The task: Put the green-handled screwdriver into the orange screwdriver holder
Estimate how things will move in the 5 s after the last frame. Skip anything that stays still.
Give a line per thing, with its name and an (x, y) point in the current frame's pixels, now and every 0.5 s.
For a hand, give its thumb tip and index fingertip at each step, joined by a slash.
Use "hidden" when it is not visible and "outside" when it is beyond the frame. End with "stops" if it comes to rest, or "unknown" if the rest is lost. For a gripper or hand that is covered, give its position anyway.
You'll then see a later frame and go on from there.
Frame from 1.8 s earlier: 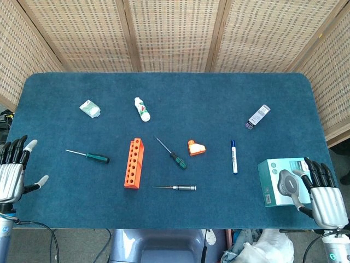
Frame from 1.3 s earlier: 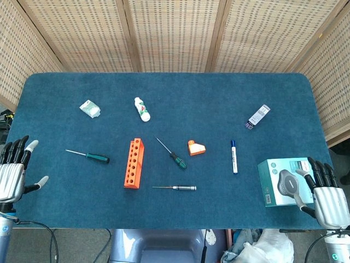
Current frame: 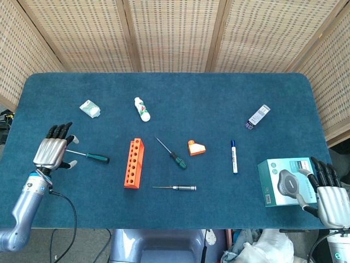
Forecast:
green-handled screwdriver: (89, 156) (89, 156) (89, 156) (89, 156) (90, 156) (94, 151) (105, 141) (119, 136) (127, 136) (131, 137) (132, 138)
left robot hand: (76, 162)/(78, 142) (88, 164)/(90, 149) (93, 167)/(95, 152) (97, 166)/(99, 153) (101, 164)/(102, 153) (104, 157)/(104, 147) (112, 146)/(109, 136) (123, 140)/(117, 130) (130, 139)/(123, 129) (134, 140)/(127, 129) (136, 141)/(129, 130)

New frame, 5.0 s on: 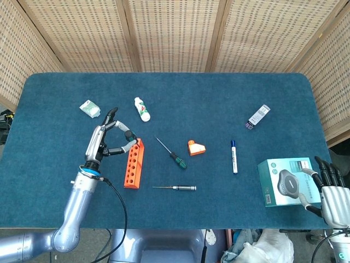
green-handled screwdriver: (132, 138) (129, 138) (130, 139) (131, 141) (132, 145) (134, 147) (134, 148) stops
left robot hand: (136, 141)/(129, 130) (131, 140)/(124, 130) (134, 142)/(127, 131) (134, 144)/(127, 134) (134, 146)/(127, 136) (136, 149)/(130, 139) (137, 151)/(131, 141) (137, 150)/(132, 134) (136, 148)/(133, 130) (127, 141)/(126, 121) (119, 138)/(120, 120)

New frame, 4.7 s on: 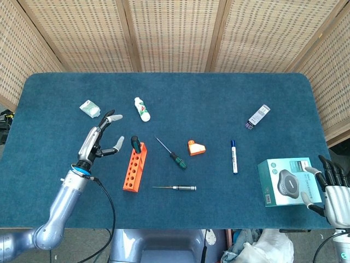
left robot hand: (122, 138)/(122, 117) (116, 139)/(119, 123) (119, 140)/(121, 124) (125, 142)/(127, 125) (131, 146)/(132, 127) (136, 152)/(139, 133) (137, 157)/(142, 138) (137, 159)/(141, 139) (137, 160)/(142, 140) stops

